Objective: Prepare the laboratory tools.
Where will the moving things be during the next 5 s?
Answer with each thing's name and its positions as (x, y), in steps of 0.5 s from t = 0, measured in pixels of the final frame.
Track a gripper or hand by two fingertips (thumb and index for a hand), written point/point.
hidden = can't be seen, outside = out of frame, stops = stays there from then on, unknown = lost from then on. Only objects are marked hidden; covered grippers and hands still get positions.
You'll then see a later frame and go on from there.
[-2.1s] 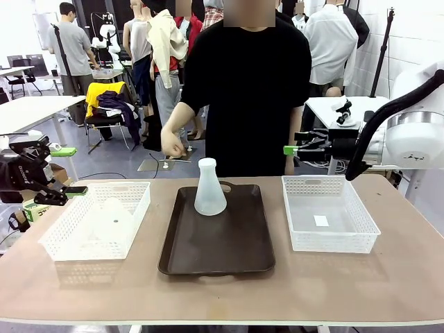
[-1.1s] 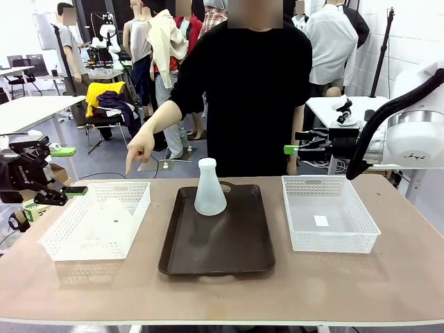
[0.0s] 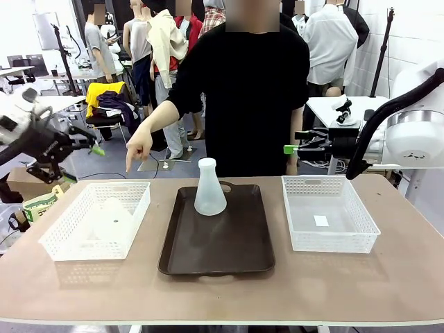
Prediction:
hand on the left: (141, 159)/(128, 172) (144, 157)/(132, 172) (147, 159)/(133, 173) (149, 160)/(135, 173) (152, 161)/(137, 173) (185, 163)/(174, 167) (200, 169)/(193, 172) (205, 173)/(199, 176) stops
robot's left gripper: (102, 155)/(77, 178) (91, 178)/(58, 195) (105, 186)/(76, 199) (115, 192)/(87, 204) (121, 195)/(94, 207) (125, 199)/(98, 210) (123, 207)/(102, 215) stops

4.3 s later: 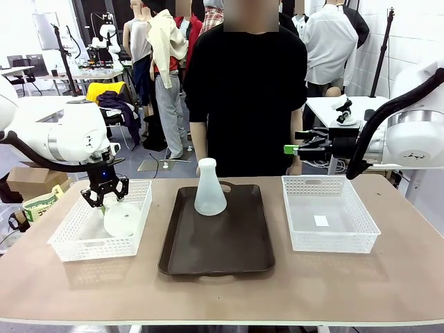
translucent plastic conical flask: (120, 217) (120, 217) (120, 217) (120, 217) (118, 214) (112, 205) (108, 200) (106, 199) (106, 200) (107, 200) (127, 182)
hand on the right: (287, 173)/(291, 180) (288, 173)/(291, 180) (289, 173)/(292, 180) (289, 173)/(292, 180) (287, 173)/(288, 178) (284, 167)/(278, 170) (267, 153)/(262, 155) (248, 164)/(246, 178) (243, 173)/(242, 195) stops
robot's left gripper: (120, 208)/(106, 214) (120, 208)/(106, 214) (120, 208)/(106, 214) (120, 208)/(106, 214) (120, 208)/(105, 213) (116, 193)/(99, 199) (120, 182)/(103, 186) (116, 182)/(99, 187) (119, 183)/(102, 188) (118, 183)/(101, 188) (145, 164)/(130, 165)

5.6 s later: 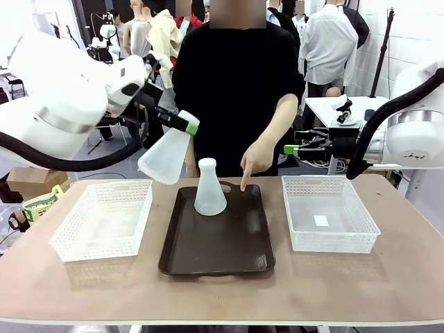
translucent plastic conical flask: (169, 151) (164, 148) (178, 161) (203, 181) (210, 187) (210, 187) (217, 198) (215, 205) (209, 206) (207, 212) (207, 215)
hand on the left: (196, 176)/(191, 181) (192, 177)/(187, 182) (188, 179)/(183, 184) (185, 180)/(180, 186) stops
hand on the right: (242, 167)/(242, 191) (239, 165)/(239, 188) (237, 163)/(239, 187) (237, 164)/(239, 190) (237, 166)/(240, 191) (236, 166)/(238, 192) (238, 166)/(240, 193) (241, 164)/(242, 188) (250, 157)/(251, 173) (263, 156)/(260, 158) (269, 172)/(272, 178)
robot's left gripper: (194, 131)/(184, 126) (191, 126)/(183, 121) (201, 137)/(197, 132) (222, 164)/(223, 155) (226, 171)/(228, 160) (223, 169)/(225, 159) (232, 180)/(234, 171) (228, 190)/(230, 180) (216, 189)/(219, 179) (214, 195)/(216, 186) (213, 198)/(216, 187)

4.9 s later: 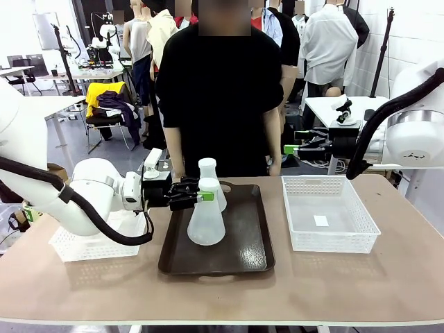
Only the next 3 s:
hand on the left: (185, 180)/(180, 186) (184, 181)/(179, 187) (183, 182)/(178, 188) (185, 182)/(180, 188) (190, 181)/(186, 186) (196, 178)/(191, 183) (201, 175)/(196, 180)
hand on the right: (269, 171)/(272, 178) (268, 174)/(270, 181) (268, 176)/(270, 183) (269, 176)/(272, 183) (274, 176)/(277, 182) (279, 176)/(282, 182) (284, 176)/(287, 182)

